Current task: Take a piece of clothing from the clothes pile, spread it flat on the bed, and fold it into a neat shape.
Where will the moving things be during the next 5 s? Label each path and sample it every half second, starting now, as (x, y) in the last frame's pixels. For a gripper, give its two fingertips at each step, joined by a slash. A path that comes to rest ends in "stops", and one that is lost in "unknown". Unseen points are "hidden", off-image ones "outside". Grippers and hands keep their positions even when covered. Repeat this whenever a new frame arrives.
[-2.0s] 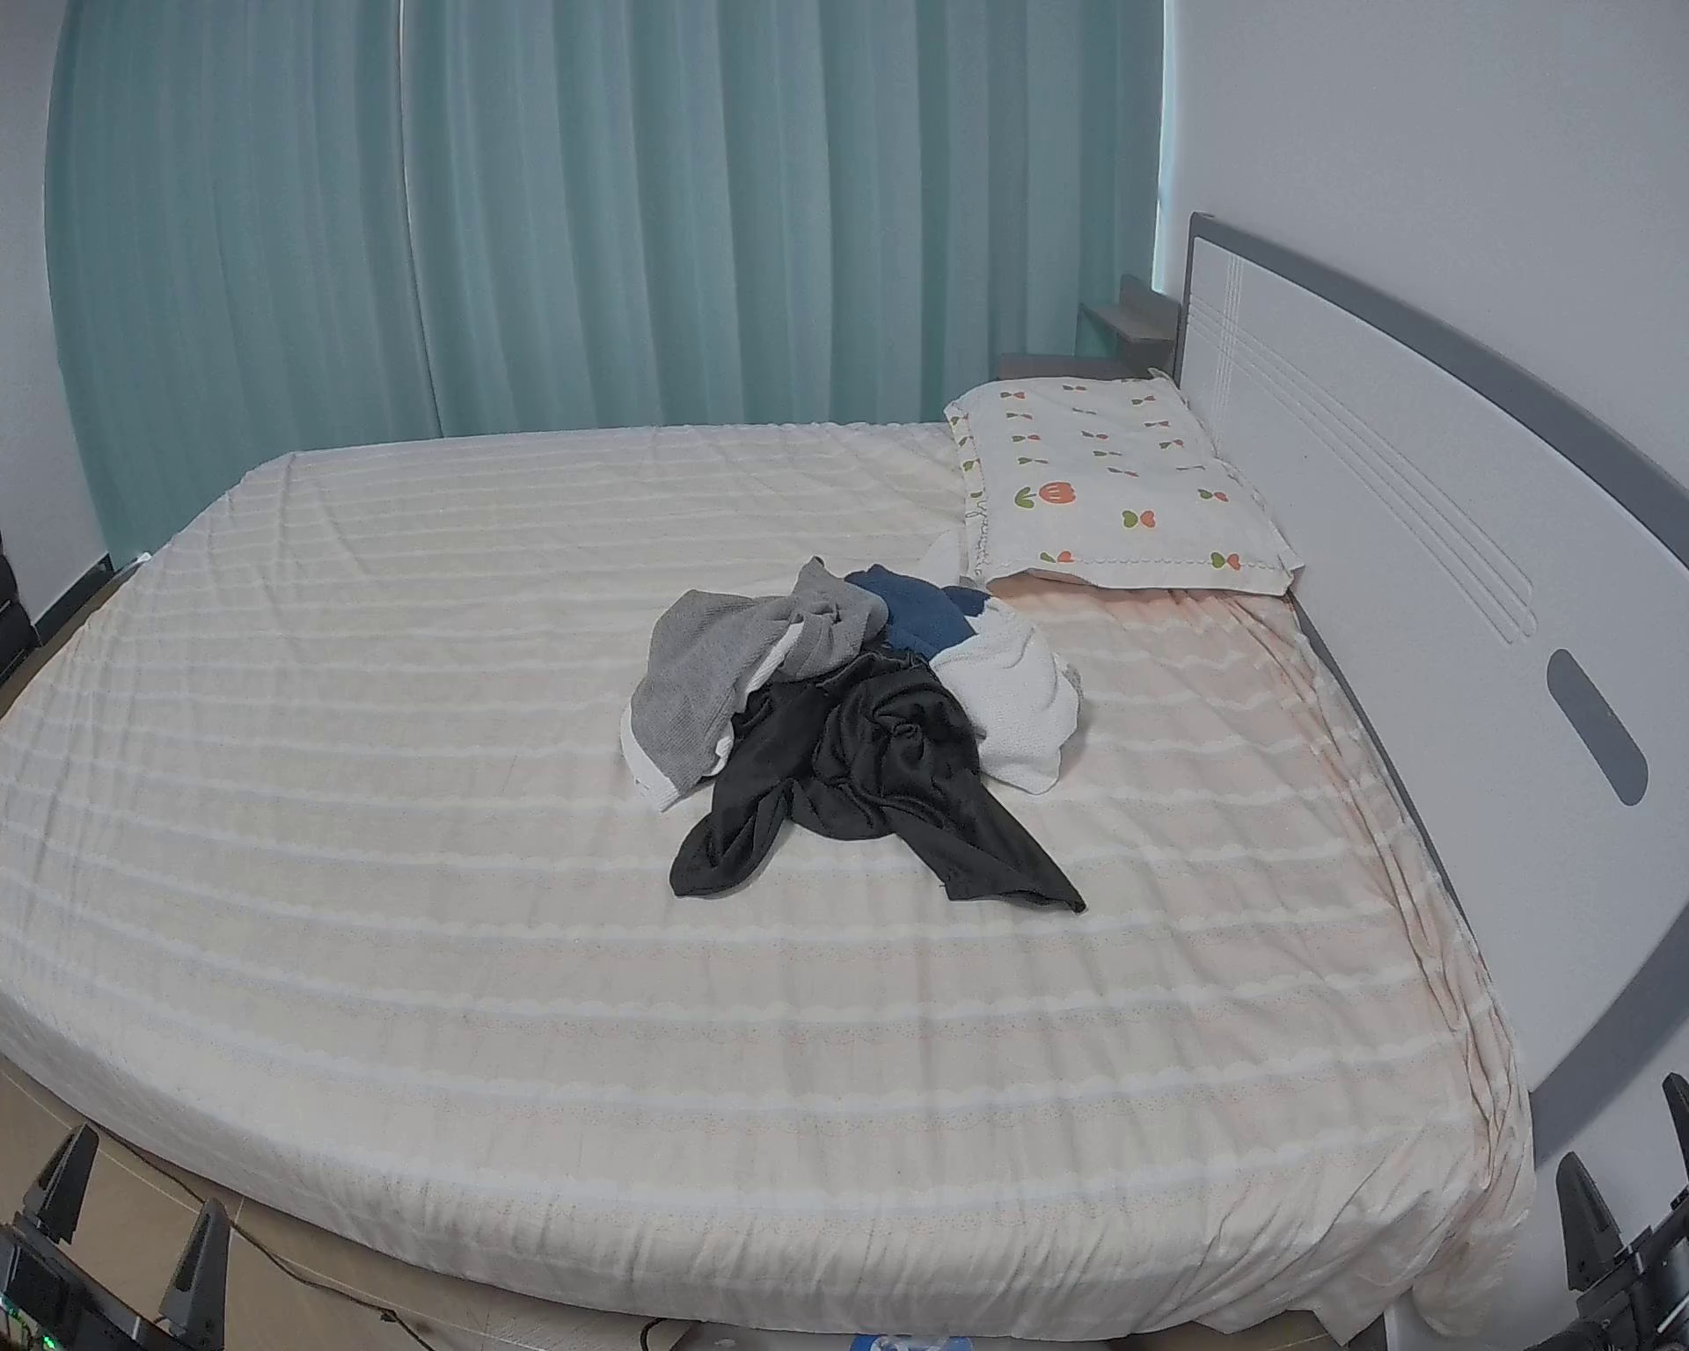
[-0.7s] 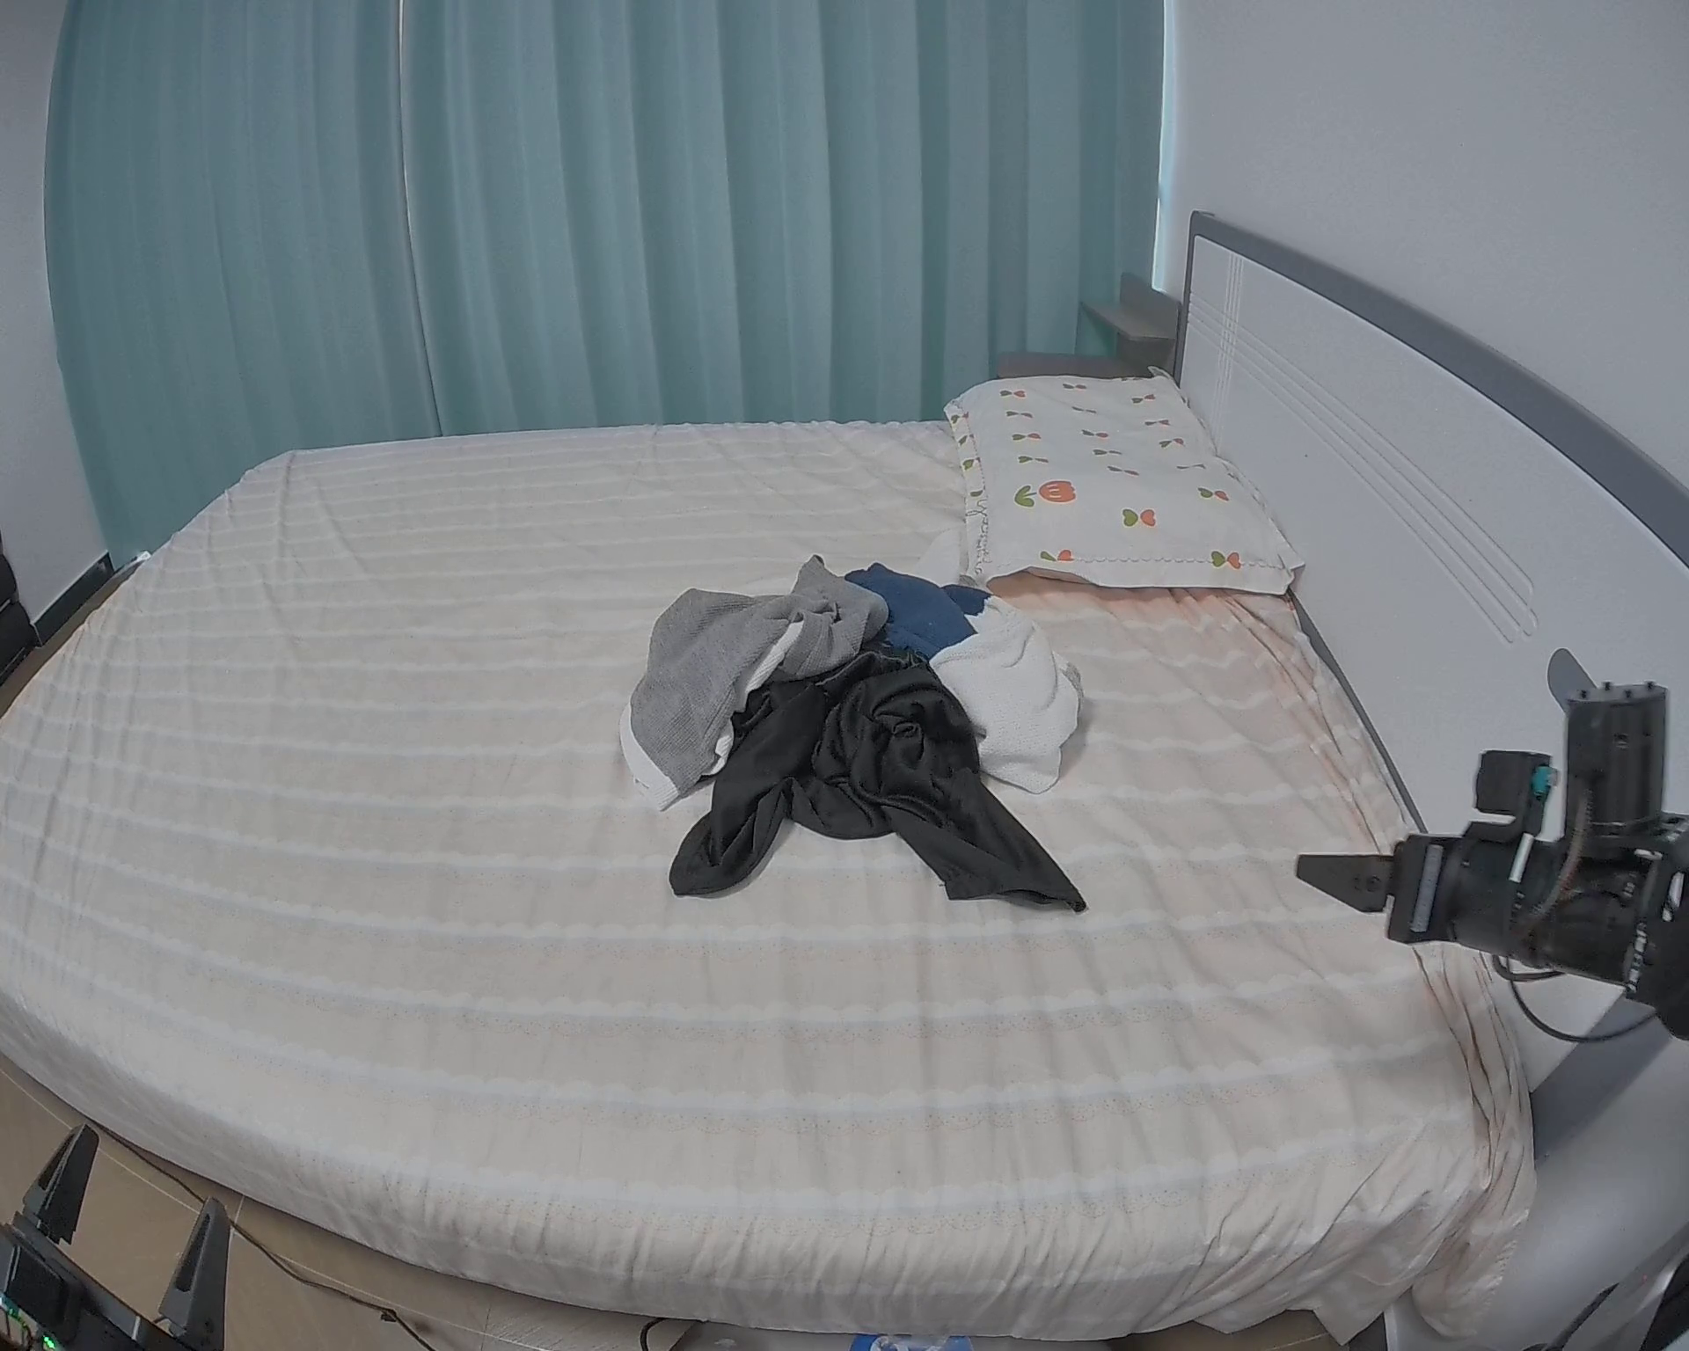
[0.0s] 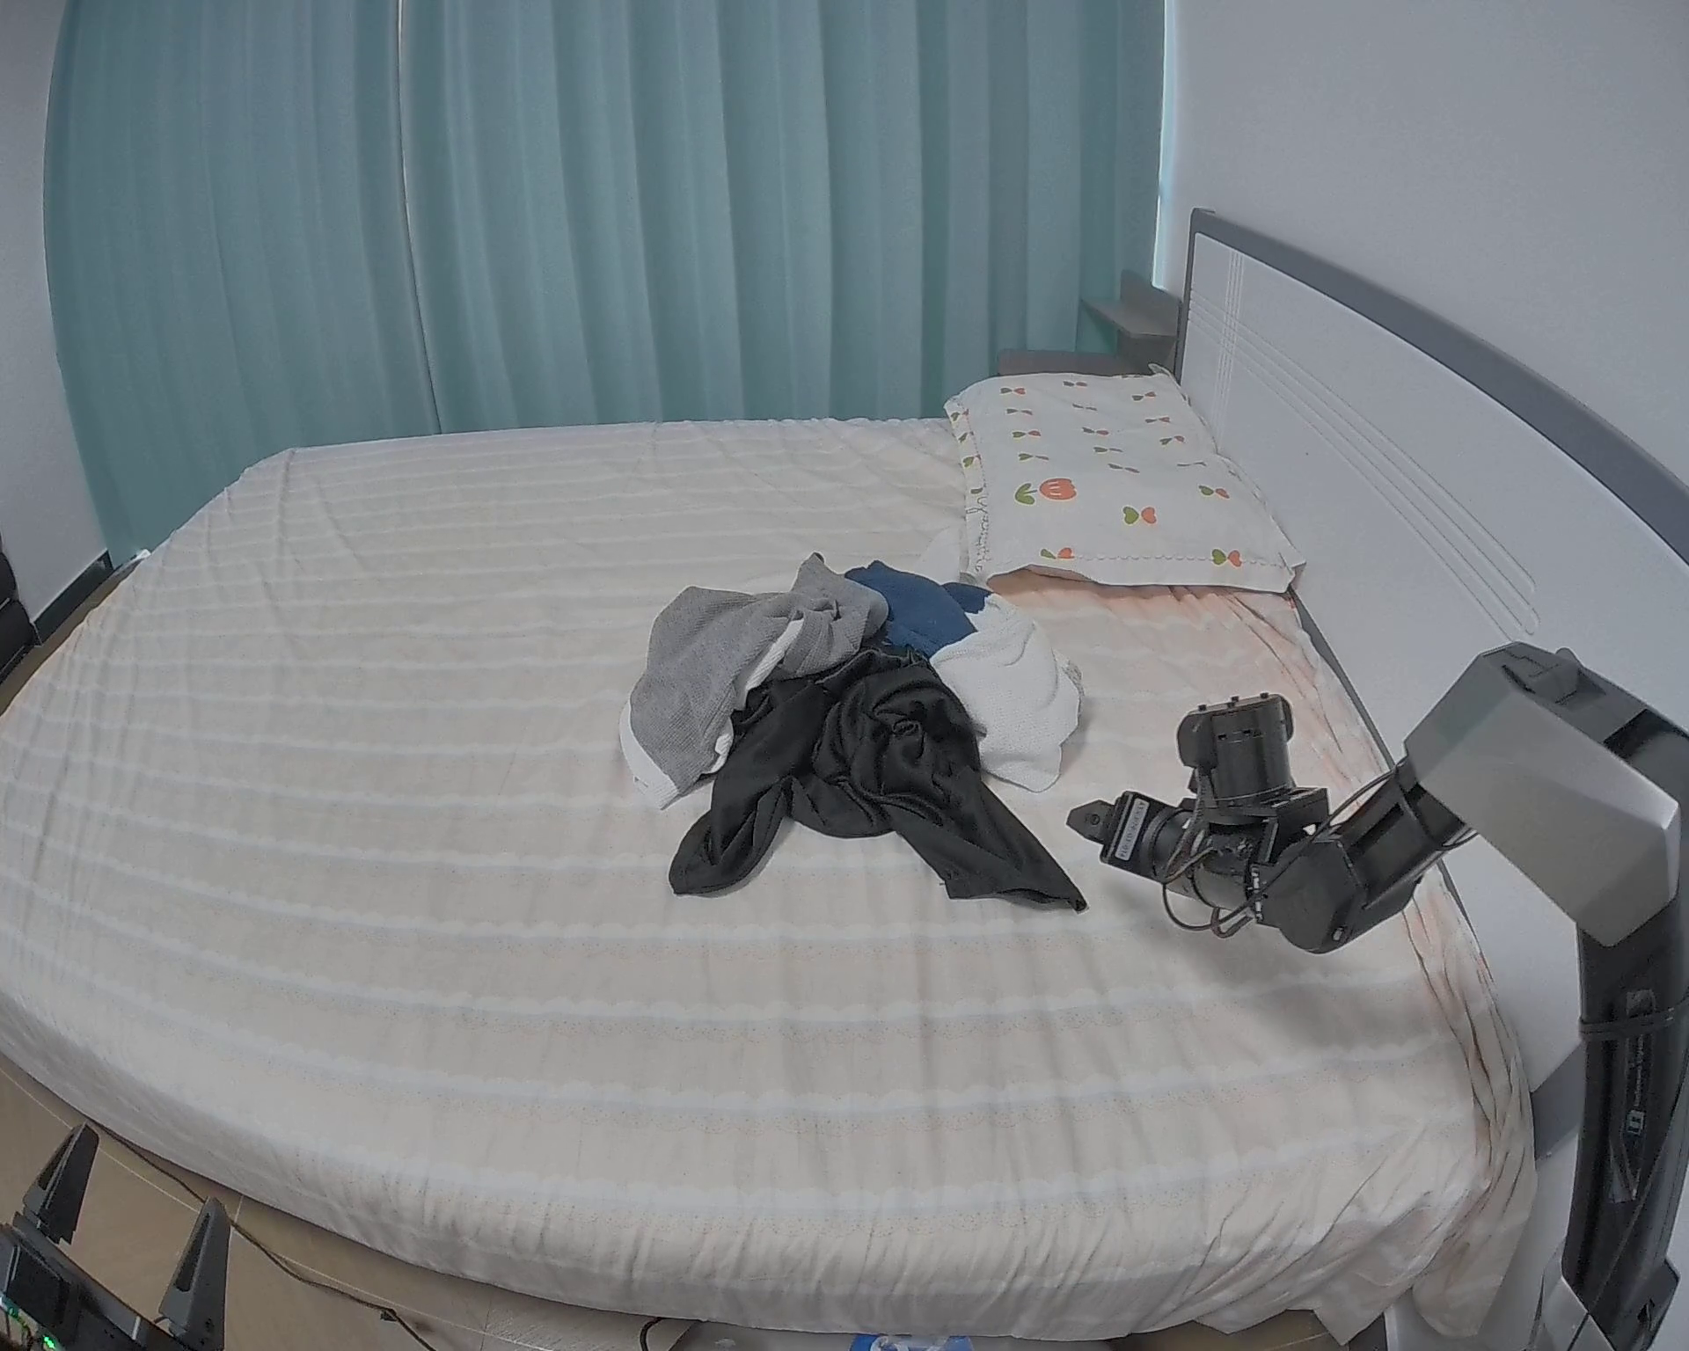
black T-shirt: (868, 778) (868, 778) (868, 778) (867, 777) (869, 777) (881, 815) (895, 863) (899, 866) (902, 868) (916, 871) (924, 871)
robot's left gripper: (91, 1129)/(213, 1200) (91, 1129)/(213, 1200) (91, 1129)/(213, 1200) (91, 1129)/(213, 1200) (91, 1129)/(213, 1200) (91, 1128)/(214, 1201) (85, 1110)/(203, 1198) (150, 1035)/(271, 1133) (344, 1005)/(471, 1072) (551, 978)/(691, 1027) (653, 941)/(789, 980)
robot's right gripper: (1081, 810)/(1178, 848) (1018, 825)/(1113, 864) (987, 840)/(1081, 875) (1017, 852)/(1031, 857) (1042, 865)/(1050, 868) (1070, 917)/(1077, 921) (1099, 971)/(1105, 974) (1115, 962)/(1120, 965) (1114, 961)/(1119, 964) (1145, 914)/(1150, 917) (1165, 885)/(1170, 888)

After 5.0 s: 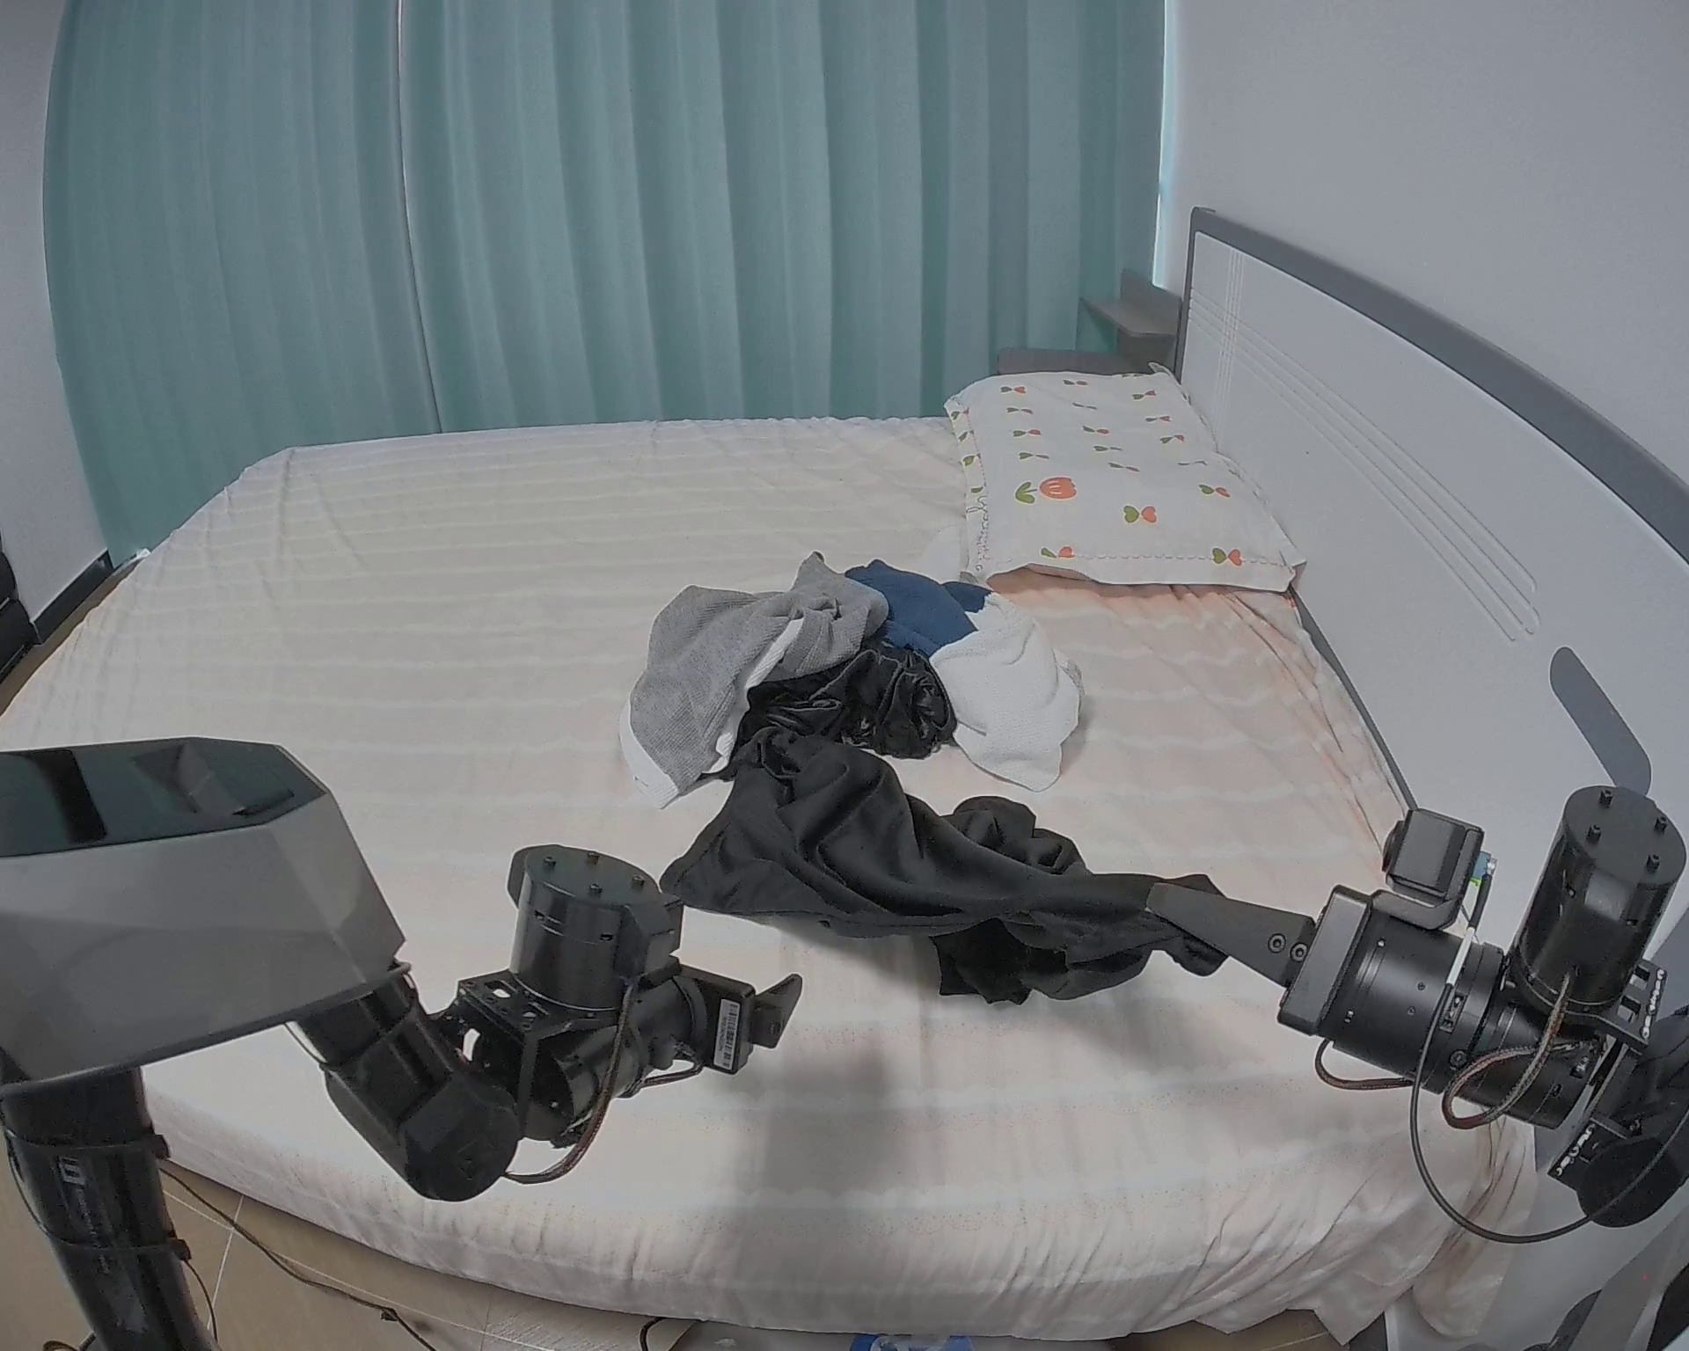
black T-shirt: (924, 871) (929, 871) (961, 860) (998, 831) (992, 858) (972, 876) (961, 874) (948, 877) (927, 888) (911, 897) (909, 898)
robot's left gripper: (653, 941)/(789, 980) (697, 916)/(826, 946) (702, 872)/(824, 890) (706, 873)/(822, 874) (779, 900)/(787, 900) (752, 888)/(761, 886) (655, 826)/(662, 821) (619, 846)/(625, 841) (613, 855)/(619, 850) (626, 877)/(632, 871) (625, 888)/(632, 883)
robot's right gripper: (1165, 885)/(1170, 888) (1168, 877)/(1173, 880) (1182, 783)/(1186, 786) (1226, 662)/(1230, 668) (1230, 709)/(1234, 714) (1216, 748)/(1221, 754) (1252, 642)/(1255, 647) (1238, 705)/(1242, 710) (1197, 756)/(1201, 761) (1200, 767)/(1205, 771) (1194, 779)/(1199, 784)

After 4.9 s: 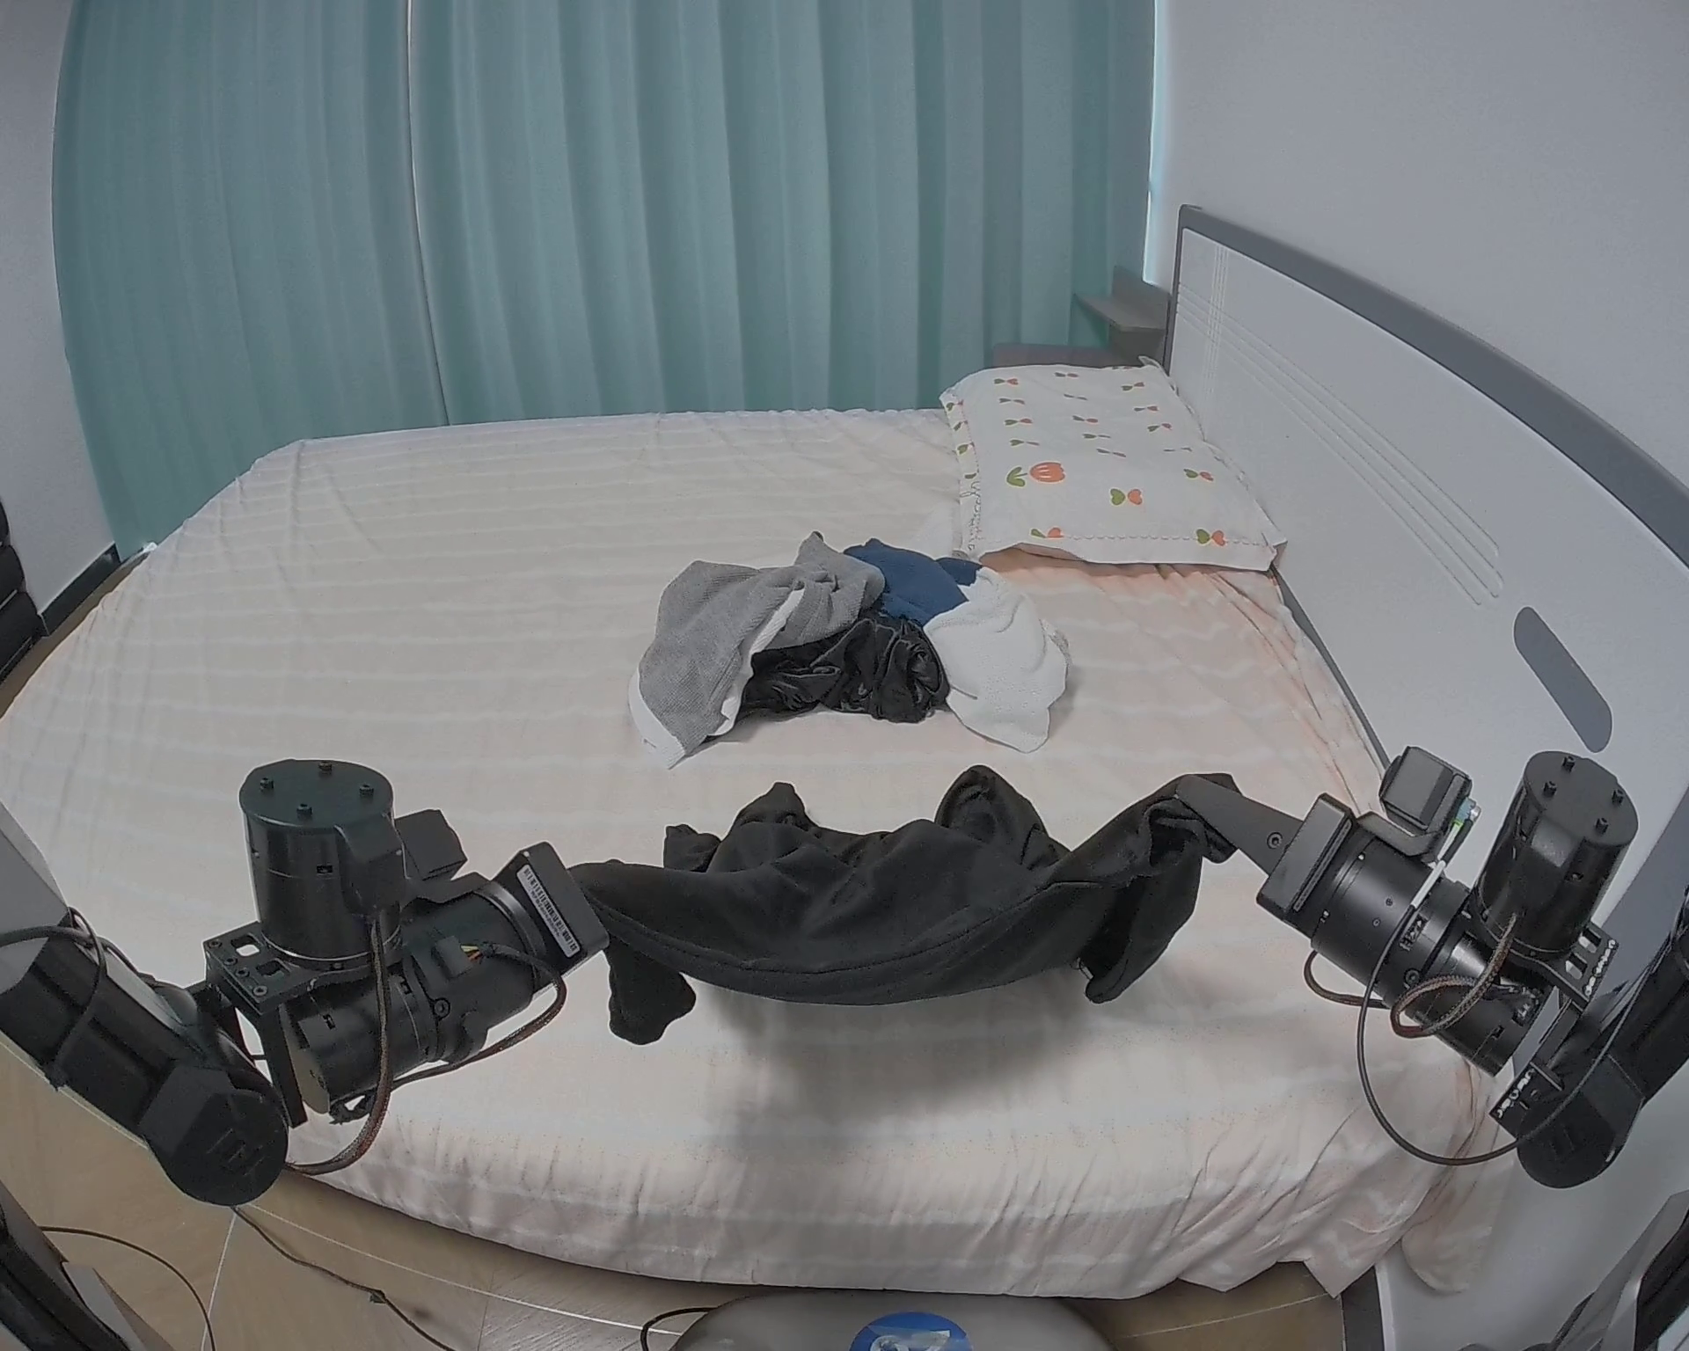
black T-shirt: (911, 897) (905, 902) (911, 908) (918, 916) (945, 924) (955, 931) (964, 939) (970, 948) (965, 939) (932, 903) (896, 840)
robot's left gripper: (627, 886)/(633, 881) (615, 890)/(621, 885) (600, 858)/(607, 852) (593, 850)/(600, 844) (592, 850)/(599, 845) (592, 850)/(599, 845) (591, 849)/(598, 844) (591, 850)/(598, 845) (595, 852)/(602, 847) (582, 838)/(589, 832) (496, 705)/(502, 697)
robot's right gripper: (1195, 777)/(1200, 782) (1193, 782)/(1198, 787) (1203, 759)/(1209, 763) (1199, 754)/(1205, 759) (1195, 757)/(1200, 762) (1198, 747)/(1203, 752) (1198, 748)/(1203, 754) (1197, 755)/(1202, 760) (1196, 760)/(1201, 764) (1216, 730)/(1222, 734) (1356, 546)/(1360, 553)

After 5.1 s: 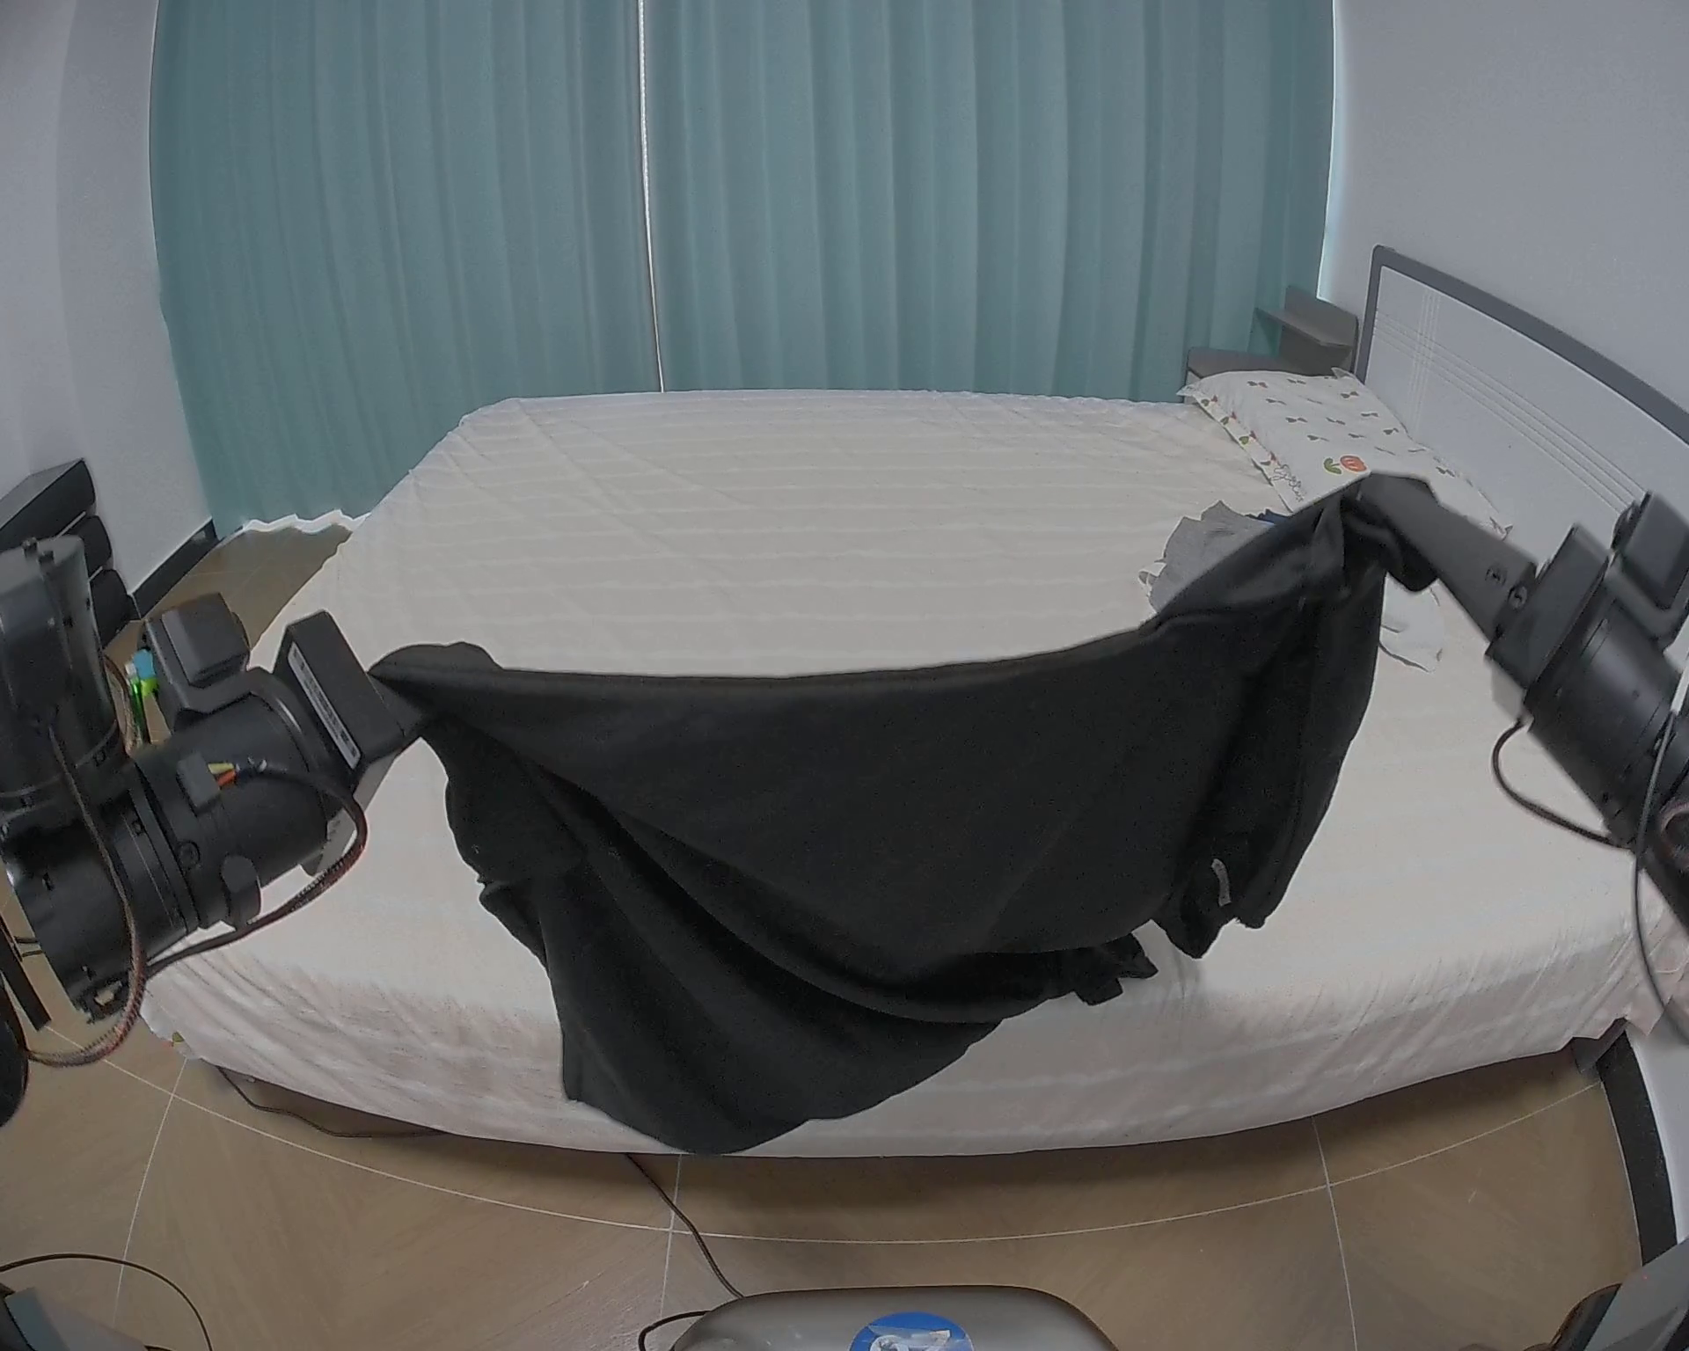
black T-shirt: (889, 826) (964, 747) (952, 710) (947, 772) (957, 864) (950, 924) (937, 976) stops
robot's left gripper: (477, 670)/(483, 662) (454, 523)/(461, 513) (552, 552)/(558, 544) (611, 550)/(616, 543) (657, 639)/(662, 632) (667, 708)/(674, 701) (605, 778)/(677, 703) (577, 854)/(659, 781) (539, 832)/(619, 754) (531, 932)/(607, 846) (527, 998)/(590, 907)
robot's right gripper: (1388, 471)/(1391, 479) (1445, 176)/(1450, 187) (1344, 227)/(1350, 234) (1292, 327)/(1298, 334) (1244, 435)/(1251, 440) (1187, 567)/(1215, 583) (1163, 660)/(1251, 697) (1190, 781)/(1275, 820) (1207, 882)/(1289, 922) (1220, 957)/(1293, 1007) (1222, 1007)/(1293, 1058)

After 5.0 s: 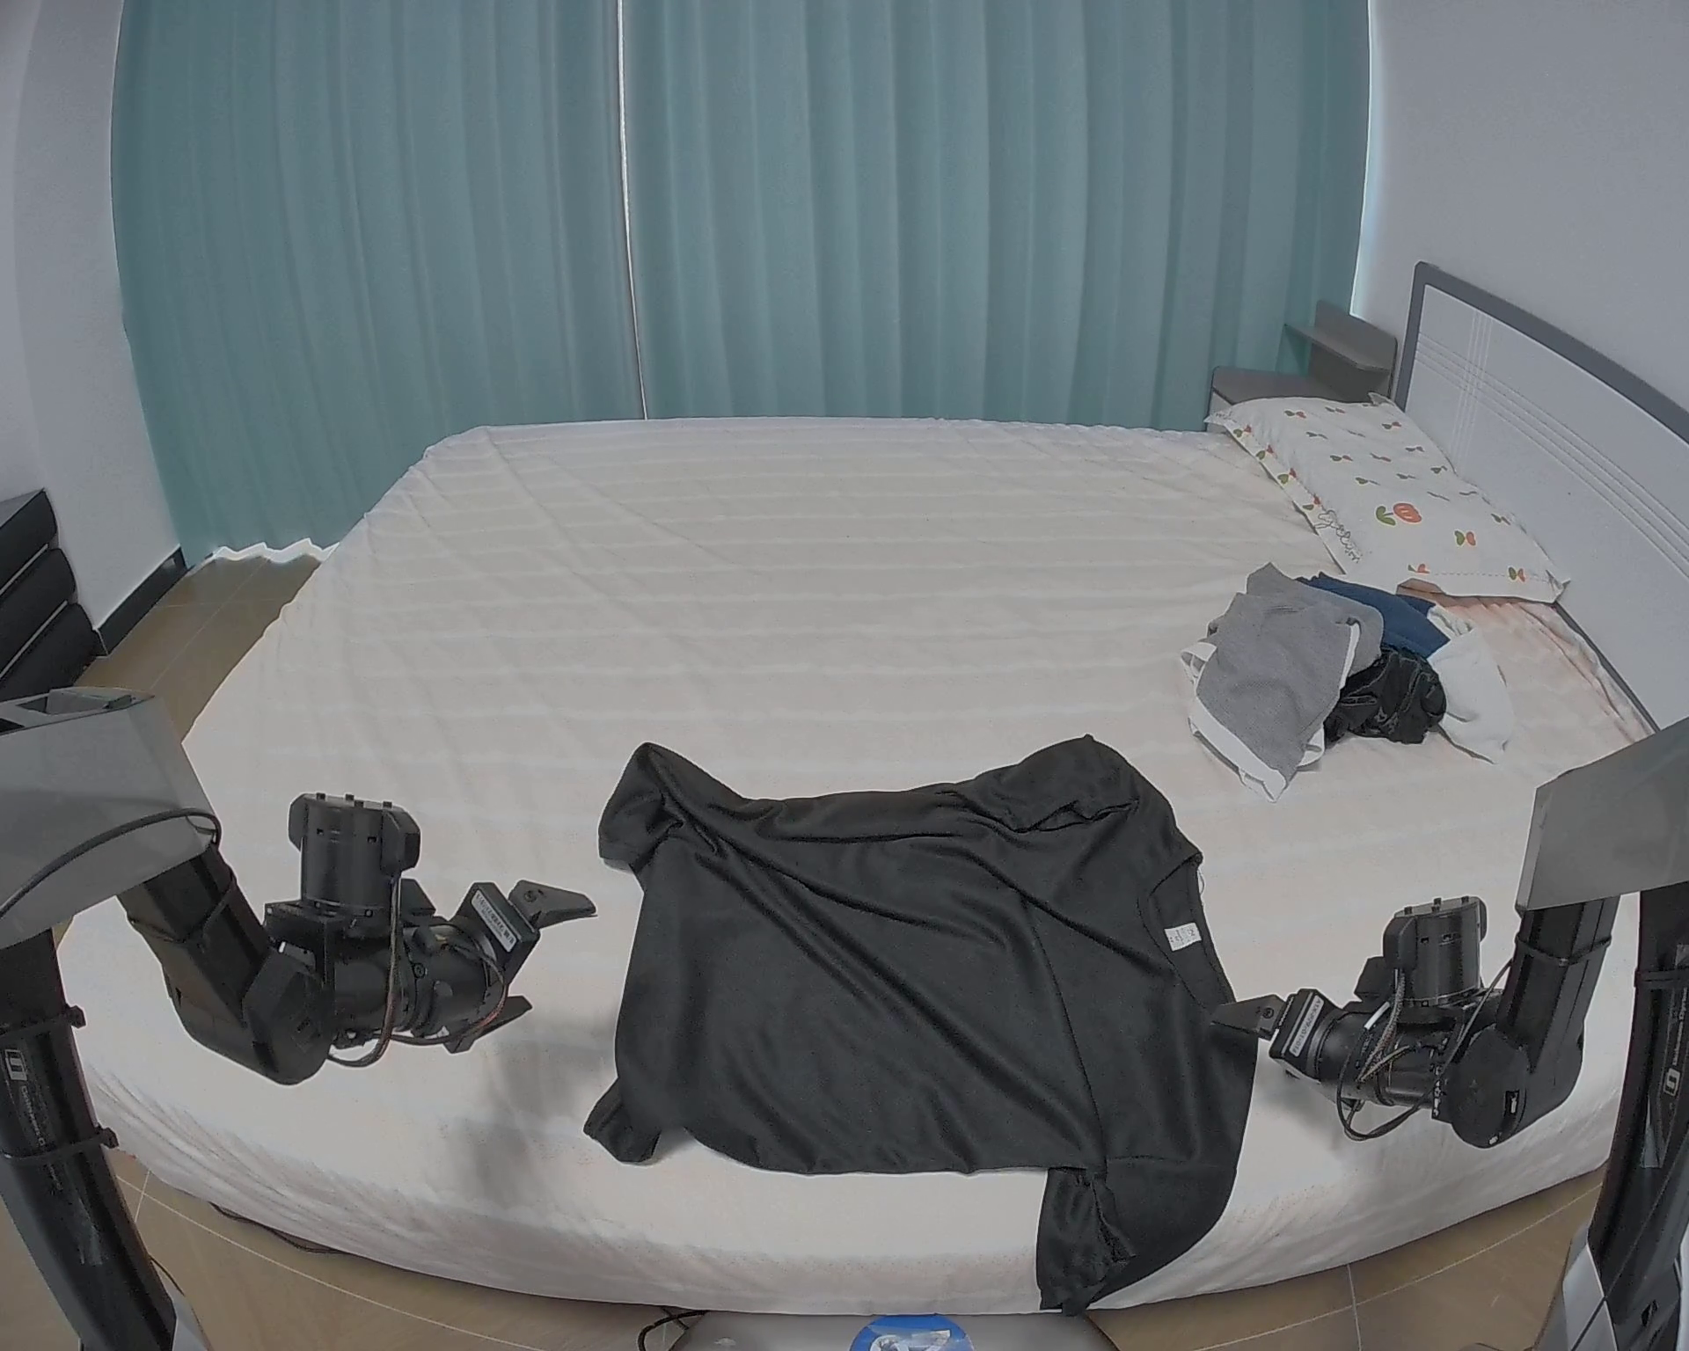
black T-shirt: (932, 984) (935, 984) (942, 981) (950, 976) (957, 971) (957, 951) (955, 939) stops
robot's left gripper: (527, 998)/(590, 907) (527, 1039)/(593, 952) (532, 1049)/(600, 964) (536, 1056)/(606, 973) (540, 1060)/(613, 979) (558, 1046)/(635, 969) (560, 1047)/(651, 988) (605, 1045)/(638, 1025) (596, 1053)/(602, 1050) (580, 1022)/(585, 1018) (538, 1060)/(636, 1010)
robot's right gripper: (1222, 1007)/(1293, 1058) (1250, 1040)/(1255, 1044) (1335, 1015)/(1338, 1017) (1359, 985)/(1379, 999) (1341, 923)/(1391, 986) (1340, 913)/(1390, 976) (1330, 924)/(1381, 986) stops

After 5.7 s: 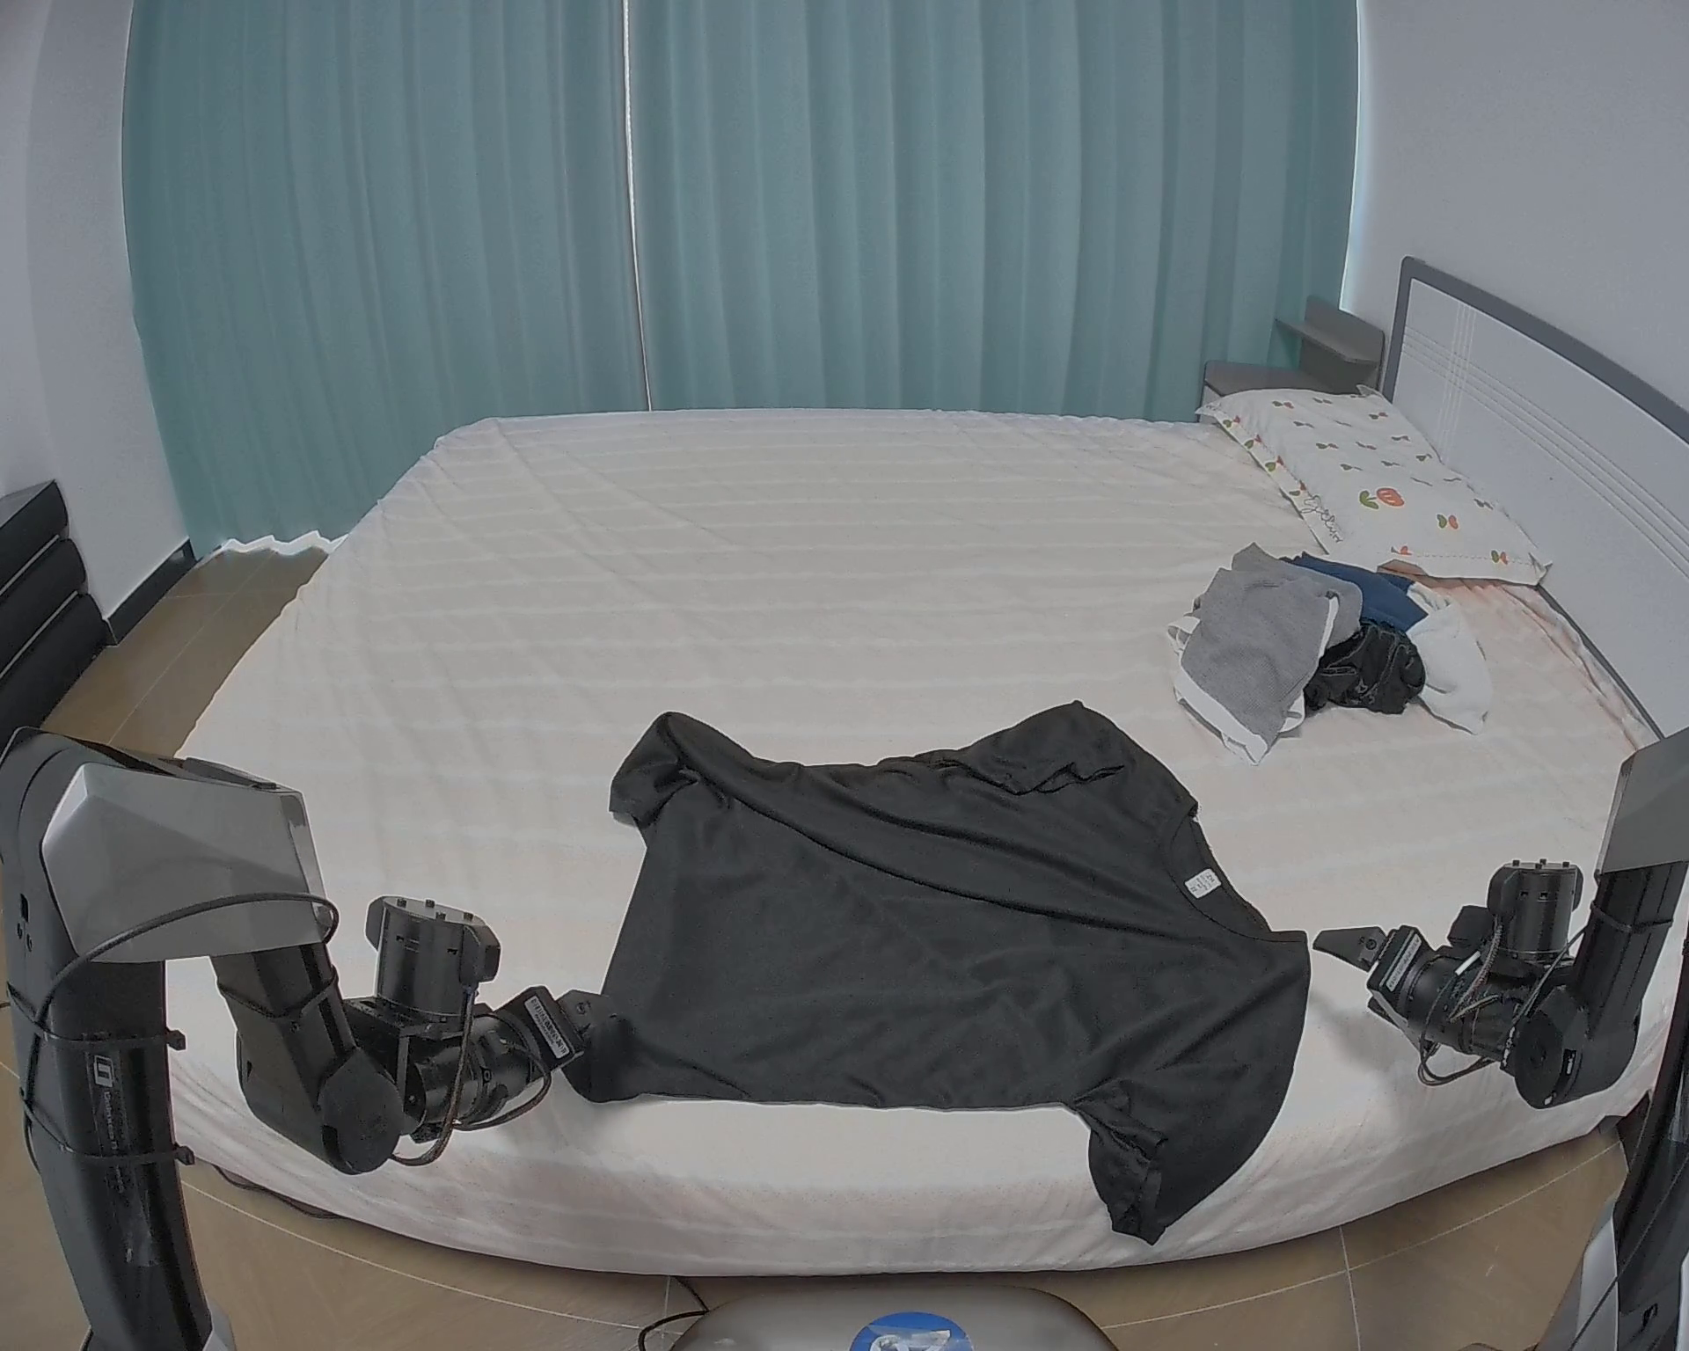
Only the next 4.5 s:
robot's left gripper: (517, 1062)/(606, 1004) (555, 1048)/(567, 1040) (540, 1064)/(546, 1061) (508, 1084)/(514, 1082) (506, 1084)/(512, 1082) (510, 1083)/(515, 1080) (529, 1085)/(535, 1083) stops
robot's right gripper: (1325, 934)/(1377, 995) (1325, 932)/(1377, 993) (1326, 936)/(1378, 997) (1307, 978)/(1367, 1029) (1262, 1013)/(1328, 1055) (1277, 1007)/(1286, 1013) (1290, 924)/(1293, 927) (1272, 891)/(1332, 941) (1163, 958)/(1232, 1003) (1102, 1020)/(1178, 1055)

